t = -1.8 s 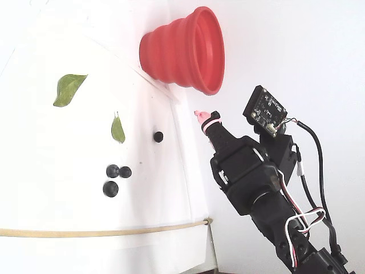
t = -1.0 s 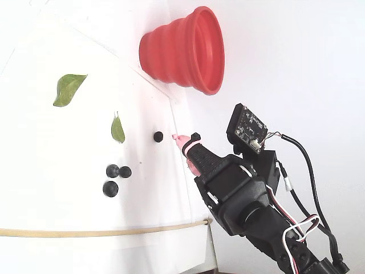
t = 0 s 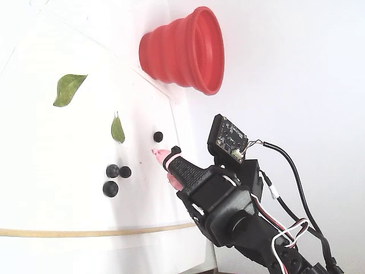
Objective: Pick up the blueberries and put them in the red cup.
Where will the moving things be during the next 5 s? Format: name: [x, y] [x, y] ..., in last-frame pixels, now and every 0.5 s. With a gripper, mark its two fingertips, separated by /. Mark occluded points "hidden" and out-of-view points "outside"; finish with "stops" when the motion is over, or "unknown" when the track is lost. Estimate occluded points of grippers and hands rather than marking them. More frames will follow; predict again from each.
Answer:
black gripper with pink tips: [154, 151]/[168, 175] [139, 156]/[153, 179] [125, 164]/[140, 186] [119, 161]/[135, 184] [114, 159]/[131, 182] [110, 156]/[126, 179] [105, 153]/[122, 176] [102, 154]/[118, 176] [99, 155]/[115, 177] [100, 158]/[114, 177] [100, 160]/[113, 175]

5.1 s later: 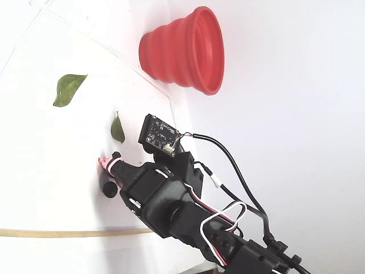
black gripper with pink tips: [100, 160]/[112, 175] [120, 149]/[132, 164] [142, 139]/[153, 152] [158, 129]/[168, 142] [179, 114]/[188, 126] [205, 95]/[213, 106] [213, 85]/[221, 96] [217, 74]/[225, 85] [218, 65]/[228, 75] [217, 57]/[229, 70] [214, 58]/[227, 71]

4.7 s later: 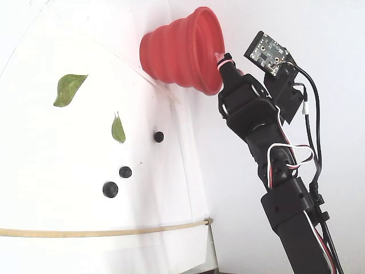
black gripper with pink tips: [217, 55]/[229, 68] [212, 61]/[225, 74] [206, 67]/[222, 79] [199, 76]/[215, 89] [200, 85]/[214, 98] [202, 93]/[213, 106] [189, 109]/[200, 124] [176, 128]/[187, 144] [168, 141]/[181, 163] [166, 146]/[179, 169] [162, 151]/[174, 173]

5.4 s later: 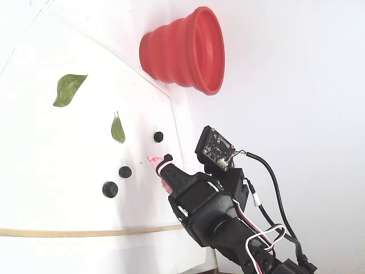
black gripper with pink tips: [149, 159]/[161, 180] [137, 160]/[150, 181] [125, 160]/[139, 183] [117, 160]/[132, 182] [112, 161]/[127, 183] [114, 161]/[126, 181] [115, 162]/[125, 180] [114, 164]/[125, 180] [122, 161]/[132, 175] [138, 150]/[149, 163] [152, 138]/[163, 149]

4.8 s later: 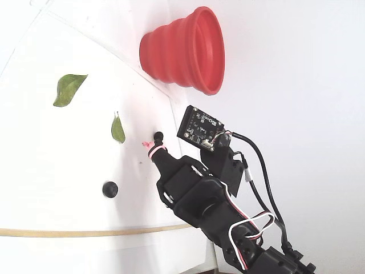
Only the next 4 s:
black gripper with pink tips: [145, 144]/[156, 156] [163, 128]/[175, 139] [181, 112]/[194, 122] [205, 93]/[217, 103] [216, 81]/[228, 91] [219, 73]/[230, 84] [217, 67]/[228, 77] [214, 62]/[226, 73] [213, 59]/[225, 72]

